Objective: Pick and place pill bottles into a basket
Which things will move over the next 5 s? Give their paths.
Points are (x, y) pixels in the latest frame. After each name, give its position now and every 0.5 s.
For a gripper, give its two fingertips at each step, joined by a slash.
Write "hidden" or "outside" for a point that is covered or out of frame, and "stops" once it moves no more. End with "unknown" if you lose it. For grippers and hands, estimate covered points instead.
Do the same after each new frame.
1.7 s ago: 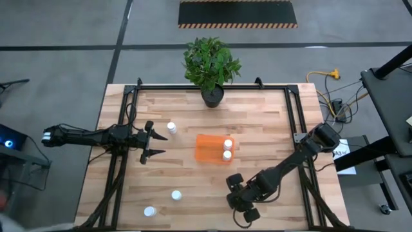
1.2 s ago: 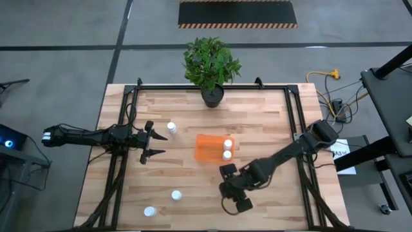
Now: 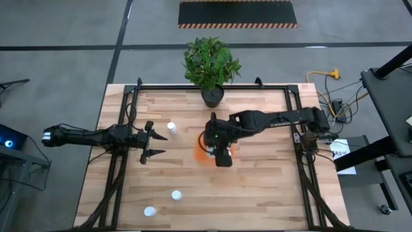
white pill bottle: (211, 152) (214, 146) (216, 142) stops
robot's right gripper: (211, 153)/(211, 146) (214, 147)/(214, 141) (215, 143)/(215, 137) (216, 143)/(216, 137) (214, 144)/(214, 138) (215, 145)/(214, 137) (212, 143)/(211, 135) (203, 139)/(202, 131) (200, 138)/(200, 129) (199, 144)/(199, 135) (199, 149)/(198, 140)

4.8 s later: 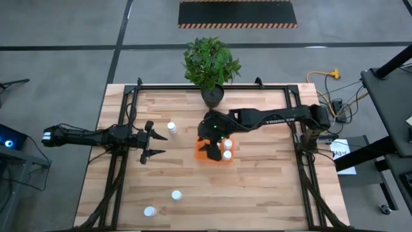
robot's left gripper: (167, 140)/(166, 151) (167, 140)/(166, 151) (167, 140)/(166, 151) (167, 140)/(166, 151) (167, 140)/(166, 151) (167, 140)/(166, 151) (167, 140)/(166, 151) (167, 140)/(166, 151) (167, 140)/(166, 151) (167, 140)/(166, 150) (154, 125)/(152, 137)
robot's right gripper: (199, 150)/(198, 142) (209, 147)/(207, 137) (240, 144)/(237, 135) (263, 139)/(258, 130) (280, 132)/(276, 122) (300, 125)/(295, 115) (272, 137)/(269, 128) (263, 144)/(260, 135) stops

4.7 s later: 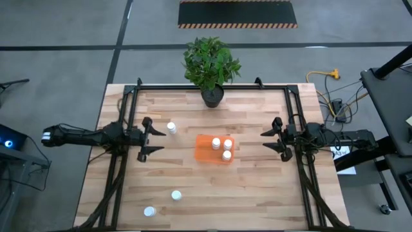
robot's left gripper: (166, 135)/(165, 146) (142, 119)/(140, 131) (132, 103)/(128, 116) (120, 91)/(115, 104) (115, 90)/(105, 101) (137, 89)/(124, 97) (160, 100)/(142, 107) (177, 113)/(159, 119) (157, 153)/(134, 157) (118, 213)/(92, 214) outside

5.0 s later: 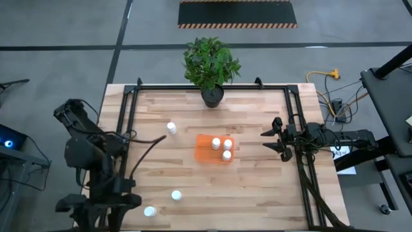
robot's left gripper: outside outside outside (145, 227)/outside (143, 208)/(149, 218) (146, 209)/(152, 219) (146, 211)/(152, 220) (145, 210)/(151, 218) (146, 210)/(152, 219) (145, 208)/(151, 217) (147, 210)/(150, 216)

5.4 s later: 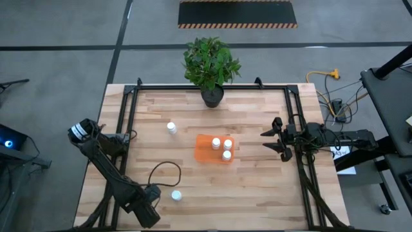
robot's left gripper: (146, 210)/(149, 215) (143, 194)/(146, 199) (152, 178)/(154, 184) (168, 165)/(169, 171) (191, 152)/(193, 158) (203, 151)/(205, 157) (210, 145)/(212, 151) (212, 144)/(213, 149) (213, 145)/(215, 151) (212, 148)/(214, 153) (212, 147)/(214, 154)

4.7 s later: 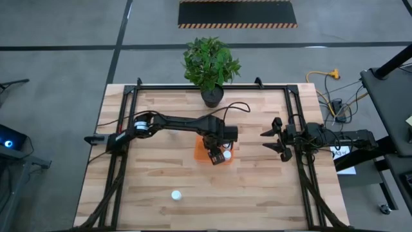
robot's left gripper: (212, 148)/(214, 153) (212, 149)/(214, 155) (216, 148)/(218, 155) (218, 145)/(220, 152) (212, 146)/(211, 154) (192, 163)/(189, 171) (183, 175)/(180, 183) (180, 187)/(177, 196) (179, 196)/(175, 205) (179, 196)/(175, 204) (182, 191)/(177, 203)

